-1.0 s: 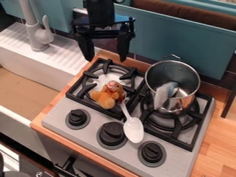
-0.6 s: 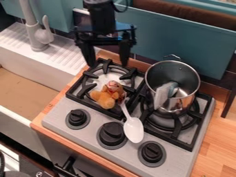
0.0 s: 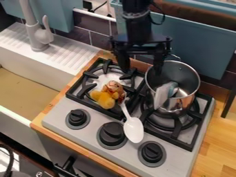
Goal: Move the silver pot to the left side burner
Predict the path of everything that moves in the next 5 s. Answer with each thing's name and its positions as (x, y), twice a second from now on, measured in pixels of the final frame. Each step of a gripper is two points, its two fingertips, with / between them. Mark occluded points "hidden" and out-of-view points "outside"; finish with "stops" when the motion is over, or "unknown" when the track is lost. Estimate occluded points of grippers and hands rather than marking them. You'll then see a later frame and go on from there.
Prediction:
silver pot: (172, 88) (172, 88) (172, 88) (174, 85) (169, 83) (156, 80) (129, 61) (107, 46) (97, 45) (95, 56) (102, 65)
toy knife with blue handle: (165, 94) (165, 94) (165, 94) (178, 92) (177, 89) (162, 80) (129, 56) (100, 37) (87, 42) (89, 55) (100, 70)
orange teddy bear: (108, 95) (108, 95) (108, 95) (108, 95) (108, 95) (108, 95) (108, 95) (108, 95) (108, 95) (108, 95) (110, 103)
white plastic spoon: (130, 120) (130, 120) (130, 120) (130, 120) (130, 120) (130, 120) (130, 120) (130, 120) (130, 120) (130, 120) (132, 129)
black robot gripper: (126, 73)/(158, 75) (131, 77)/(160, 80) (138, 81)/(158, 84) (145, 85)/(151, 86) (140, 84)/(146, 84) (126, 80)/(132, 79) (101, 65)/(108, 63) (80, 50)/(88, 47) (70, 49)/(78, 46) (70, 59)/(77, 57) (77, 69)/(84, 68)

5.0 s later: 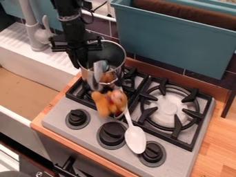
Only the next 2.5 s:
toy knife with blue handle: (100, 70) (103, 71) (103, 69) (104, 69) stops
orange teddy bear: (110, 103) (108, 112) stops
black robot gripper: (77, 69)/(84, 68) (80, 71)/(87, 70) (80, 72)/(90, 70) (77, 69)/(96, 68) (70, 57)/(99, 55) (69, 46)/(99, 42)

